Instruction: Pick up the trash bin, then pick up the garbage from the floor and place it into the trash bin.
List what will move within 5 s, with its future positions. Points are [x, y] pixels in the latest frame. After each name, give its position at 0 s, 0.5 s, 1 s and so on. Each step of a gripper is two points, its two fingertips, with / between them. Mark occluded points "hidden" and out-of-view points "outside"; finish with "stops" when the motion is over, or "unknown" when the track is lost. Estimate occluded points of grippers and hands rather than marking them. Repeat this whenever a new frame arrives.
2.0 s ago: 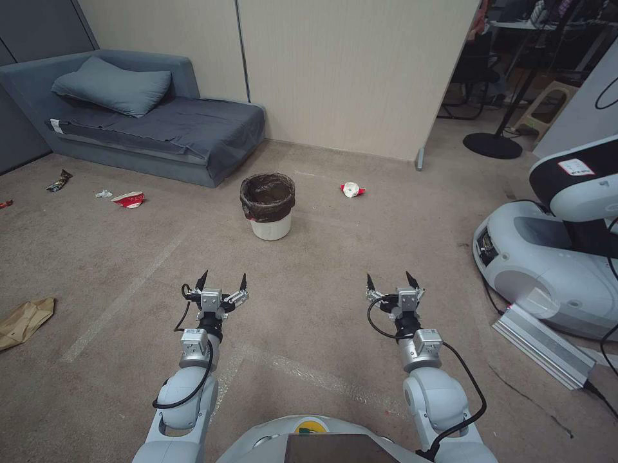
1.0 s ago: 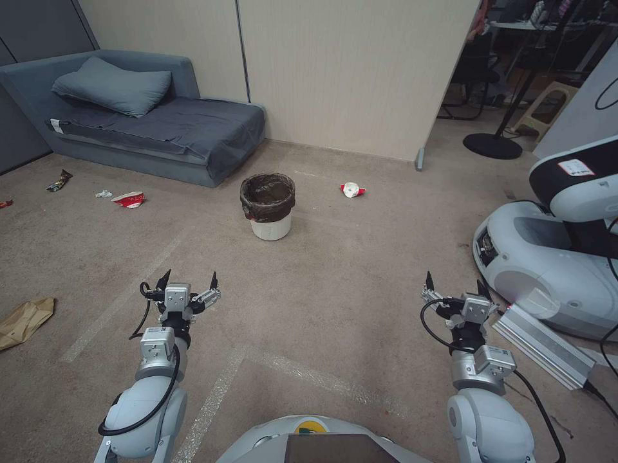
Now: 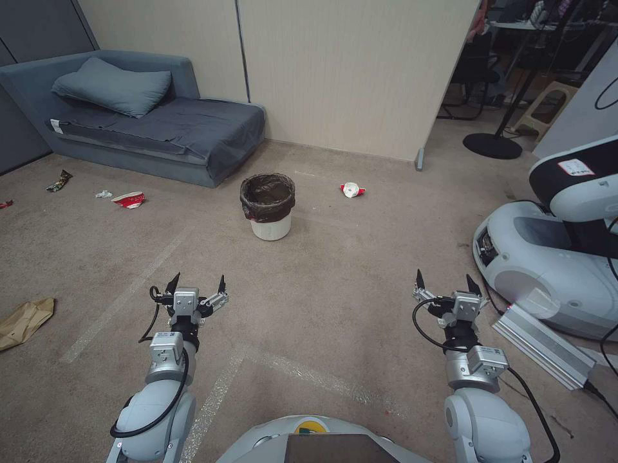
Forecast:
white trash bin with black liner: [267, 206] [267, 212] [266, 219] [264, 231] [262, 244] [260, 260] [258, 280] [254, 303] [249, 326] [248, 335] [248, 335]
crushed red and white paper cup: [352, 190] [354, 194] [355, 199] [357, 207] [360, 216] [363, 228] [367, 241] [372, 257] [376, 270] [378, 275] [378, 275]
robot's left gripper: [181, 274]/[225, 274] [179, 274]/[223, 274] [179, 274]/[223, 275] [180, 273]/[224, 273] [179, 272]/[223, 272] [179, 272]/[223, 272] [178, 270]/[223, 270] [178, 269]/[223, 270] [178, 269]/[223, 269] [183, 281]/[225, 283] [184, 305]/[224, 305]

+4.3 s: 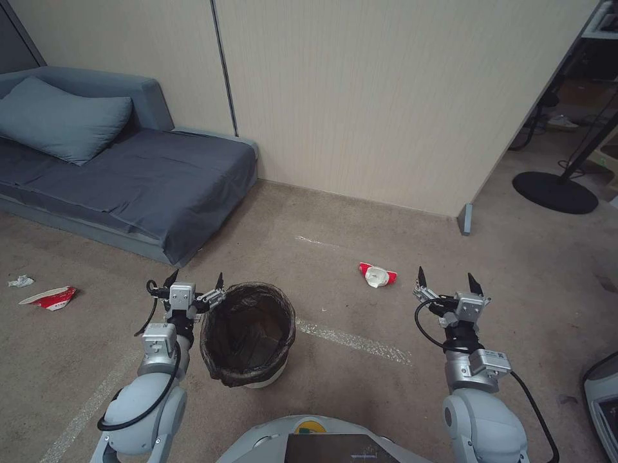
white trash bin with black liner: [248, 335] [248, 335] [248, 335] [248, 335] [247, 334] [247, 334] [249, 333] [252, 329] [253, 319] [256, 306] [259, 303]
robot's left gripper: [179, 270]/[223, 271] [182, 295]/[222, 296] [187, 315]/[226, 314] [188, 320]/[226, 318] [194, 322]/[231, 318] [199, 322]/[235, 318] [208, 319]/[227, 317] [216, 316]/[218, 316] [213, 306]/[215, 306] [220, 282]/[221, 282] [222, 279]/[223, 279]
robot's right gripper: [468, 275]/[421, 268] [465, 285]/[420, 277] [462, 290]/[418, 283] [461, 290]/[416, 283] [458, 292]/[414, 285] [457, 292]/[413, 285] [455, 291]/[412, 285] [454, 290]/[411, 284] [457, 289]/[413, 282] [468, 285]/[422, 276] [472, 284]/[425, 275]

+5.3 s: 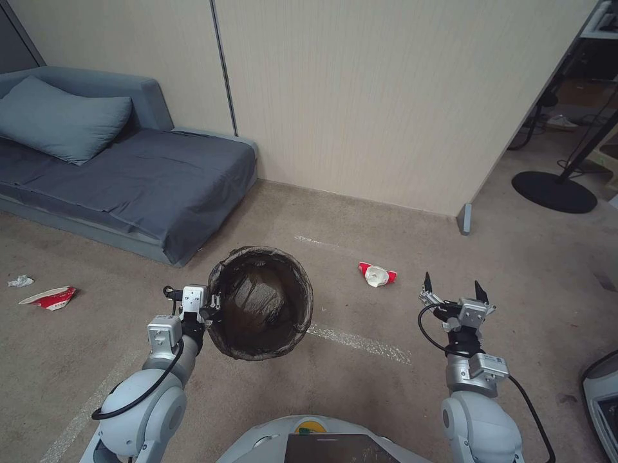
crushed red and white paper cup: [378, 275] [380, 287] [384, 304] [387, 314] [388, 319] stops
robot's right gripper: [475, 283]/[428, 274] [475, 284]/[428, 274] [474, 284]/[427, 275] [472, 285]/[426, 276] [454, 276]/[414, 275] [446, 277]/[413, 282] [428, 295]/[400, 303] [413, 301]/[389, 311] [398, 304]/[375, 314] [400, 312]/[377, 322] [401, 316]/[378, 327]

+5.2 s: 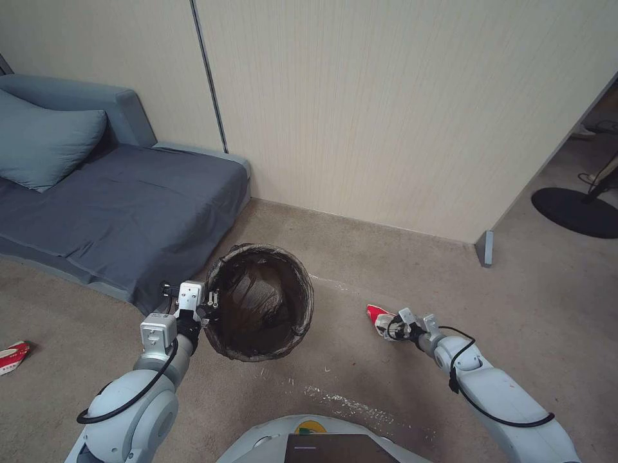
crushed red and white paper cup: [389, 323] [388, 323] [393, 326] [399, 309] [406, 286] [399, 251] [351, 224] [286, 249] [260, 277] [247, 316] [262, 305]
robot's right gripper: [401, 317]/[378, 328] [397, 320]/[379, 329] [390, 321]/[385, 324] [391, 317]/[390, 317] [402, 288]/[401, 288] [394, 248]/[394, 248] [343, 225]/[342, 226] [282, 251]/[282, 252] [258, 274]/[257, 274] [263, 271]/[248, 289] [291, 249]/[261, 281]

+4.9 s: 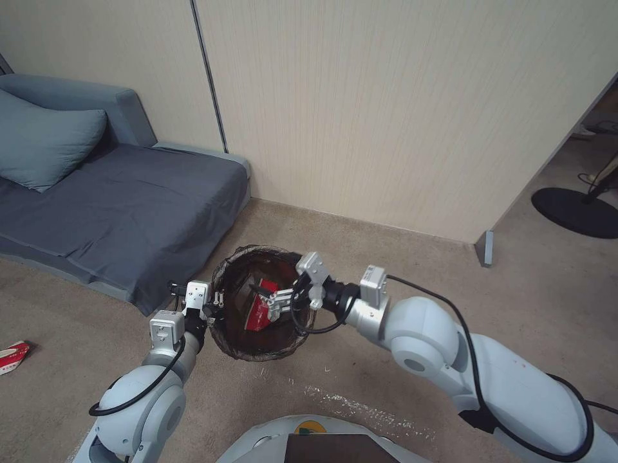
white trash bin with black liner: [263, 303] [261, 302] [255, 300] [249, 302] [247, 304] stops
crushed red and white paper cup: [262, 305] [262, 304] [256, 302] [250, 303] stops
robot's left gripper: [225, 277]/[226, 277] [225, 276]/[226, 276] [215, 274]/[216, 274] [210, 277]/[212, 277] stops
robot's right gripper: [283, 256]/[255, 286] [335, 237]/[302, 265] [379, 239]/[342, 254] [446, 268]/[401, 271] [468, 275]/[420, 274] [472, 275]/[423, 273] [470, 276]/[422, 274] [461, 277]/[414, 276] [458, 277]/[411, 275] stops

